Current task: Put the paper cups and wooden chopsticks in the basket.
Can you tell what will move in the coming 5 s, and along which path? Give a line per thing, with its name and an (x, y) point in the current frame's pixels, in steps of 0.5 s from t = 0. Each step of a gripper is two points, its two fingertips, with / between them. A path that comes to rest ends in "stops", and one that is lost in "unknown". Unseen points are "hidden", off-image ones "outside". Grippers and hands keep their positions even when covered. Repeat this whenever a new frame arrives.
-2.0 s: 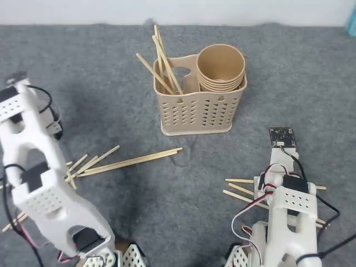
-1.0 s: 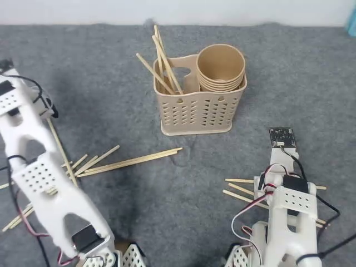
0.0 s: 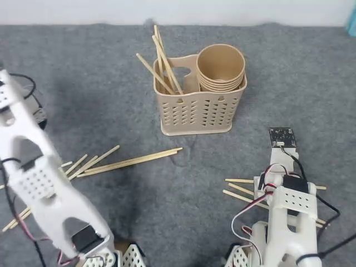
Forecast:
wooden chopstick: (51, 149) (57, 130) (70, 96) (103, 45) (155, 31) (171, 58) (184, 71) (189, 74) stops
left gripper: (34, 121)/(39, 120) (34, 89)/(40, 88) (43, 48)/(50, 46) (75, 5)/(83, 3) (129, 0)/(137, 0) (160, 21)/(169, 21) (149, 40)/(178, 44) (63, 73)/(92, 68) (18, 126)/(38, 117) (26, 166)/(44, 163) (40, 174)/(57, 179)

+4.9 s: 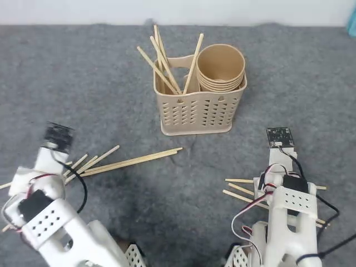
left gripper: (38, 175)/(55, 179) (51, 169)/(65, 178) (52, 161)/(62, 171) (54, 160)/(61, 168) (53, 159)/(60, 166) (47, 155)/(54, 162) (41, 152)/(48, 158) outside outside outside outside

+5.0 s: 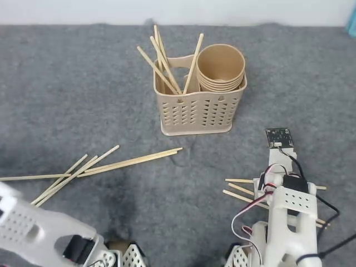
wooden chopstick: (27, 177) (17, 182) hidden hidden (2, 197) hidden hidden (75, 66) (114, 49) (154, 50) (163, 70)
wooden chopstick: (73, 176) (77, 181) (80, 190) (81, 195) stops
left gripper: outside outside outside outside outside outside (3, 81)/(6, 79) (27, 67)/(34, 64) (82, 27)/(91, 25) (133, 11)/(139, 11) (153, 39)/(159, 38)

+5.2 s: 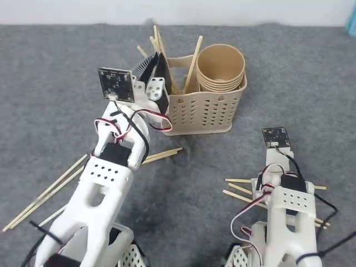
wooden chopstick: (276, 184) (276, 184) (276, 184) (276, 184) (276, 183) (276, 182) (273, 200) (274, 205) (265, 168) (262, 118) (246, 137)
wooden chopstick: (279, 204) (279, 204) (279, 204) (279, 204) (278, 205) (278, 206) (270, 217) (263, 226) stops
wooden chopstick: (274, 209) (274, 209) (274, 209) (274, 209) (274, 209) (274, 209) (271, 217) (268, 223) stops
left gripper: (156, 53)/(162, 53) (96, 69)/(109, 65) (63, 98)/(78, 92) (71, 146)/(77, 143) (80, 148)/(86, 145) (89, 150)/(94, 148) (91, 150)/(97, 148) (91, 148)/(97, 146) stops
right gripper: (265, 181)/(271, 180) (265, 181)/(271, 180) (264, 181)/(270, 180) (261, 181)/(269, 180) (247, 182)/(256, 177) (233, 183)/(242, 175) (234, 178)/(241, 173) (245, 166)/(249, 163) (260, 135)/(266, 133) (280, 78)/(286, 77) (261, 45)/(267, 45)

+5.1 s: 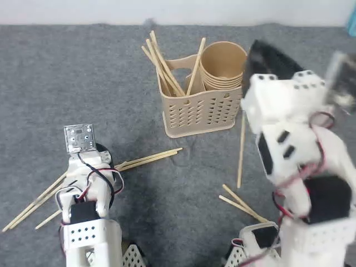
wooden chopstick: (242, 145) (244, 145) (244, 145) (249, 147) (276, 157) (303, 168) (319, 174) hidden hidden hidden hidden
right gripper: (255, 41)/(261, 41) (259, 120)/(270, 120) (248, 146)/(262, 146) (245, 157)/(259, 157) (273, 163)/(285, 164) (300, 170)/(310, 171) (317, 168)/(327, 170) (317, 155)/(328, 157) (316, 142)/(330, 144) (316, 134)/(327, 136) (319, 133)/(324, 134)

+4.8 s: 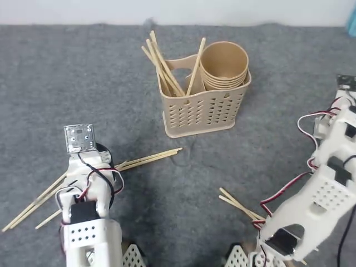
wooden chopstick: hidden hidden hidden hidden (304, 111) (284, 69) (236, 43) (202, 64) (192, 85) (194, 87) (196, 85)
right gripper: (317, 133)/(323, 135) (322, 132)/(327, 133) (340, 129)/(345, 131) (333, 137)/(338, 139) (337, 85)/(344, 87) (323, 26)/(331, 26) (271, 0)/(278, 0) (220, 21)/(227, 22) (193, 52)/(207, 52) (202, 66)/(223, 62) (228, 122)/(248, 115)

